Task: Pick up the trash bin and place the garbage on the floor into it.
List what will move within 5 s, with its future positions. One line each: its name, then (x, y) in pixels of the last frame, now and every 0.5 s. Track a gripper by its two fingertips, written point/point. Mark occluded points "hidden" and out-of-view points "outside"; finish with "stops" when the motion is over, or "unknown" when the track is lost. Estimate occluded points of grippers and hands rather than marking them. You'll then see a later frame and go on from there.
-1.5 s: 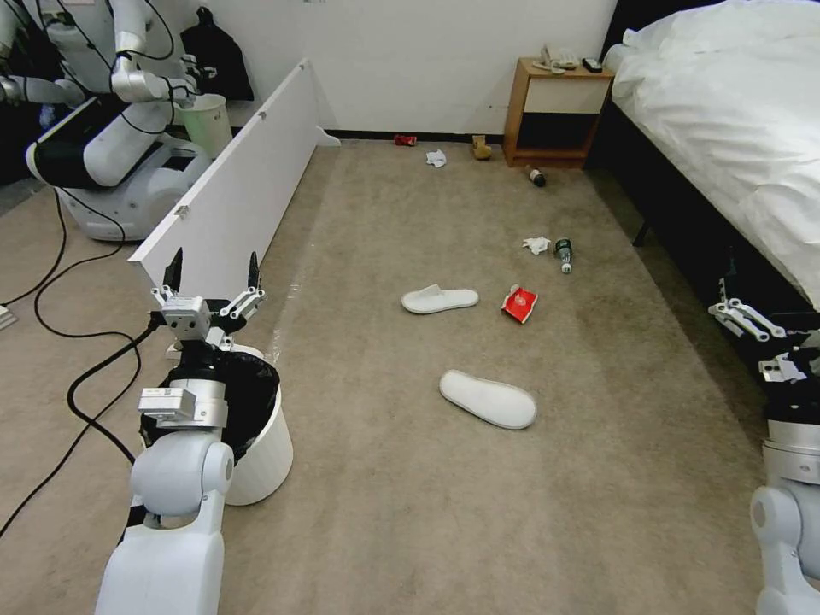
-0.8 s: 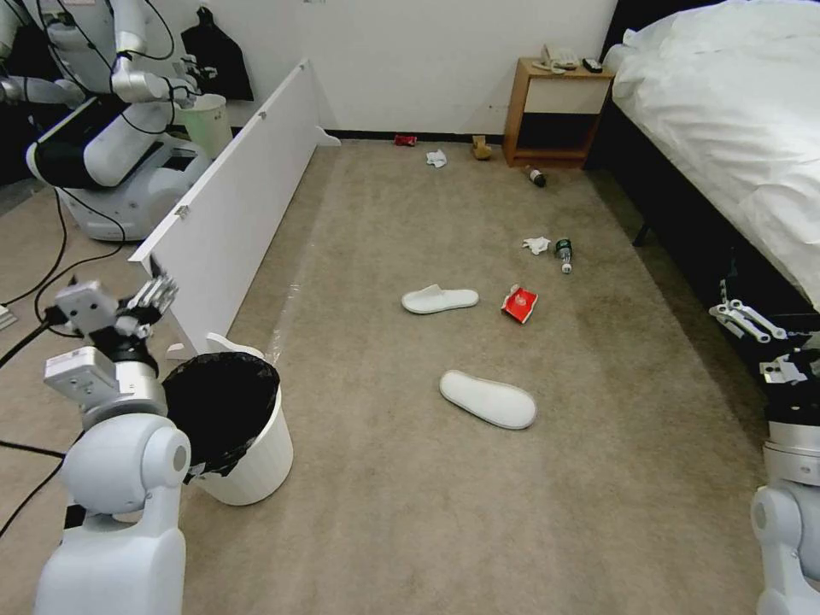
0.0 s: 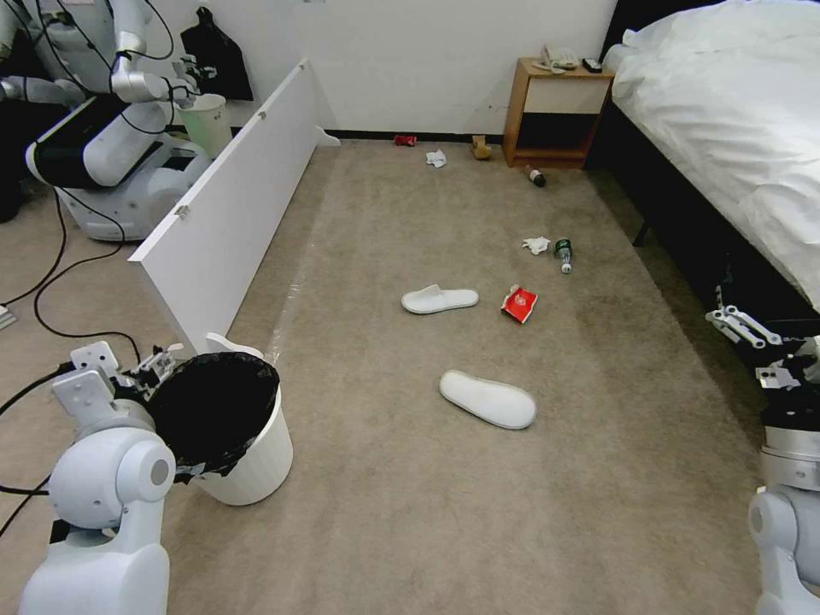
white trash bin with black liner: (222, 428) (222, 428) (222, 428) (221, 428) (221, 429) (223, 428) (229, 429) (254, 418) (263, 398) (269, 356) (287, 341)
robot's left gripper: (85, 371)/(158, 344) (102, 409)/(167, 383) (118, 430)/(179, 404) (127, 439)/(185, 414) (128, 447)/(184, 421) (146, 442)/(180, 427) (164, 438)/(179, 431) (196, 422)/(200, 420) (201, 388)/(204, 387) (197, 347)/(200, 345) (213, 333)/(217, 332)
robot's right gripper: outside/(729, 262) outside/(729, 264) outside/(729, 264) outside/(728, 267) outside/(722, 270) outside/(720, 271) outside/(721, 271) outside/(726, 268) outside/(729, 267) outside/(732, 266) outside/(751, 270)

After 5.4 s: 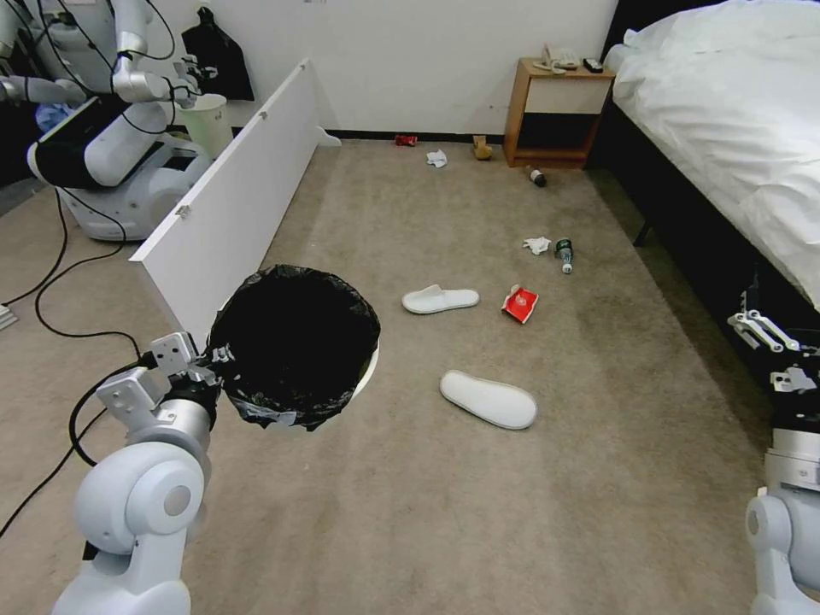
white slipper: (488, 400) (491, 405) (493, 413) (496, 428) (500, 445) (503, 462) (507, 480) (509, 495) (511, 506) (513, 517) (514, 519)

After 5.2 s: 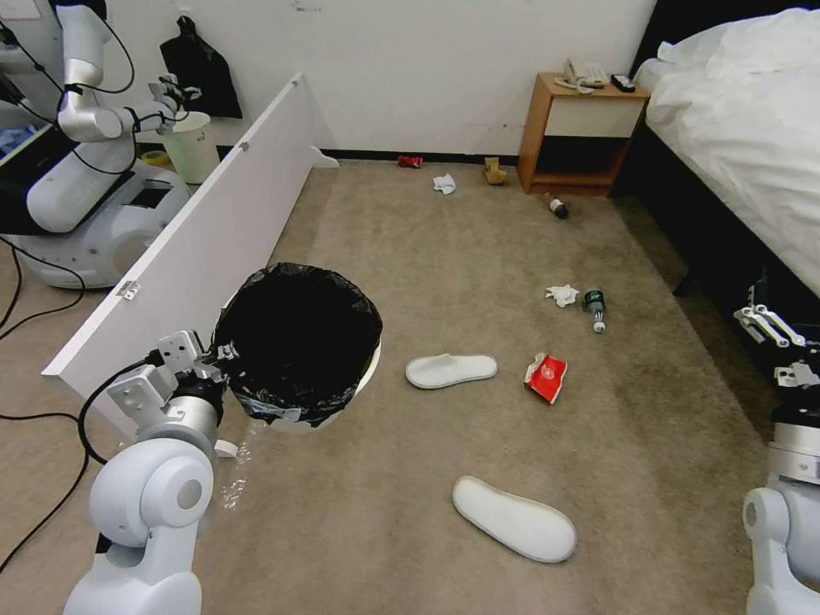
white trash bin with black liner: (297, 346) (296, 346) (298, 345) (299, 343) (303, 344) (304, 345) (306, 347) (308, 350) (309, 354) (308, 359) (307, 361)
robot's left gripper: (227, 338)/(229, 337) (225, 338)/(228, 337) (226, 337)/(229, 336) (230, 334)/(233, 333) (233, 333)/(235, 332) (233, 335)/(235, 334) (235, 336)/(238, 335) (239, 337)/(242, 337) (240, 341)/(243, 340) stops
robot's right gripper: outside/(767, 265) outside/(771, 262) outside/(772, 264) (792, 262)/(706, 266) (635, 307)/(587, 332) (585, 417)/(572, 464) (611, 456)/(607, 509) (613, 472)/(607, 521) (595, 471)/(586, 514) (579, 478)/(569, 517) (564, 485)/(554, 524)

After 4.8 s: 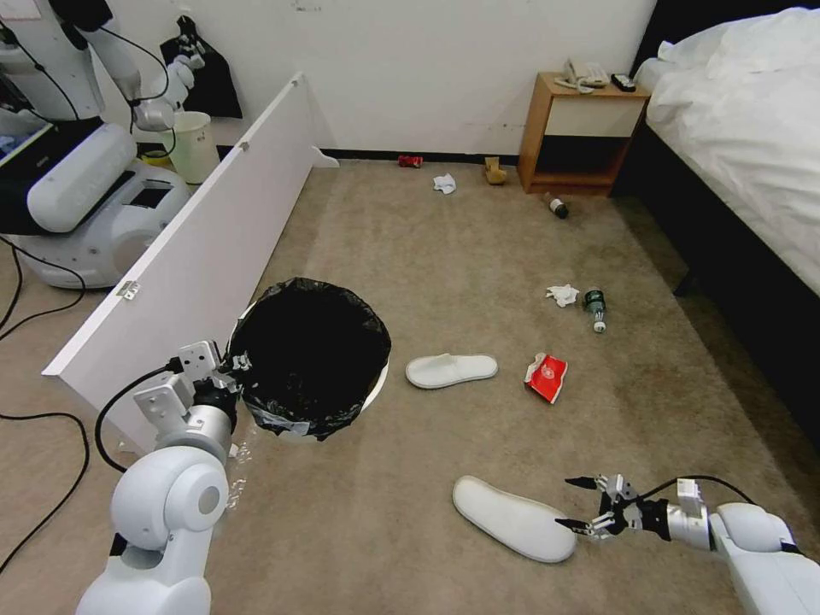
white trash bin with black liner: (307, 360) (307, 362) (307, 365) (307, 366) (306, 366) (307, 364) (312, 365) (357, 381) (413, 401) (475, 422) (509, 433)
white slipper: (514, 519) (514, 519) (514, 519) (514, 523) (515, 520) (538, 476) (563, 404) (556, 332) (542, 261) (518, 213) (463, 279)
robot's left gripper: (240, 347)/(243, 346) (240, 349)/(243, 349) (240, 351)/(243, 350) (239, 354)/(241, 353) (238, 354)/(241, 353) (238, 353)/(241, 352) (242, 352)/(245, 351) (264, 361)/(266, 360) (326, 375)/(328, 374) (405, 394)/(407, 393) (438, 395)/(440, 395)
robot's right gripper: (572, 481)/(561, 520) (552, 491)/(542, 530) (548, 497)/(539, 534) (545, 515)/(541, 529) (544, 519)/(543, 520) (562, 489)/(562, 489) (596, 424)/(596, 424) (604, 348)/(604, 348) (613, 271)/(613, 271) (573, 276)/(573, 276) (515, 317)/(515, 317)

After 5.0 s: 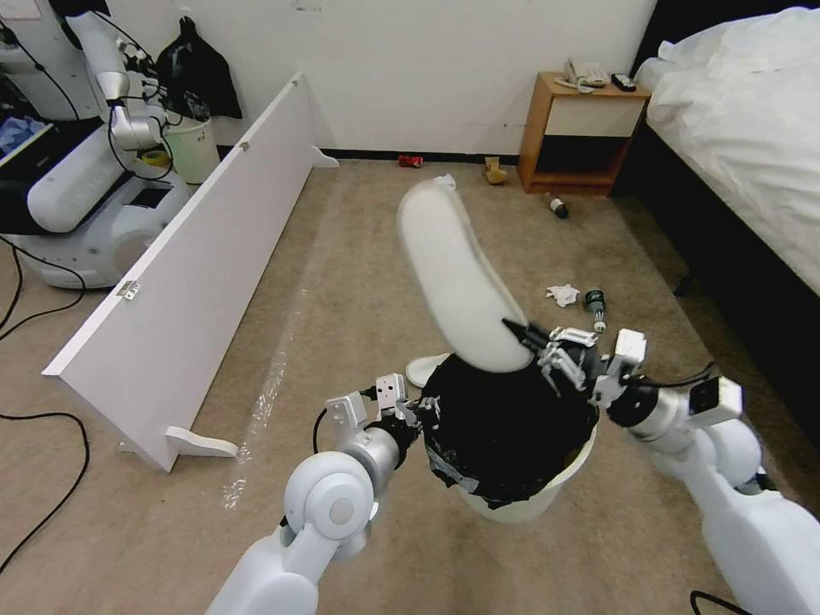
white trash bin with black liner: (509, 433) (504, 430) (502, 429) (498, 423) (493, 418) (424, 383) (375, 358) (356, 346) (338, 334) stops
white slipper: (463, 279) (460, 304) (469, 302) (475, 357) (482, 411) (416, 378) (371, 353) (357, 342) (342, 331) (346, 332) (349, 347)
robot's left gripper: (438, 395)/(440, 395) (434, 396)/(436, 396) (432, 396)/(434, 395) (428, 393)/(431, 393) (424, 389)/(426, 389) (382, 372)/(384, 371) (298, 337)/(300, 337) (265, 309)/(268, 308) stops
robot's right gripper: (515, 317)/(515, 317) (505, 341)/(505, 341) (514, 339)/(514, 339) (520, 319)/(506, 344) (537, 306)/(508, 357) (609, 224)/(562, 278) (653, 228)/(588, 255) (659, 279)/(593, 292) (660, 291)/(595, 302) (659, 284)/(594, 296) (663, 282)/(597, 294)

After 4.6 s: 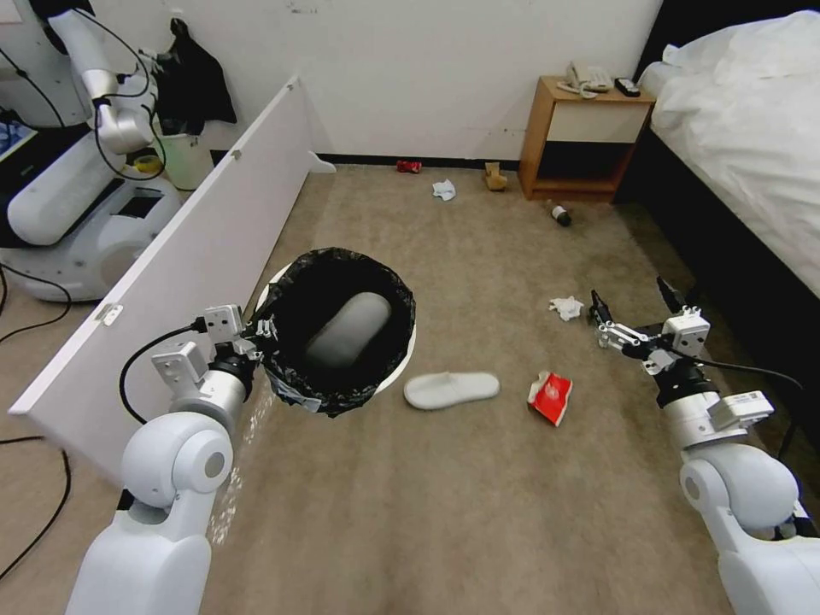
white slipper: (347, 333) (349, 350) (351, 368) (352, 368) (352, 369) (352, 369) (351, 370) (349, 371) stops
robot's right gripper: (662, 282)/(597, 294) (663, 281)/(597, 293) (663, 280)/(598, 292) (660, 278)/(595, 291) (659, 278)/(594, 291) (658, 277)/(593, 291) (678, 288)/(613, 292) (651, 377)/(593, 376) (650, 449)/(592, 452) (656, 488)/(599, 490) (650, 496)/(595, 501)

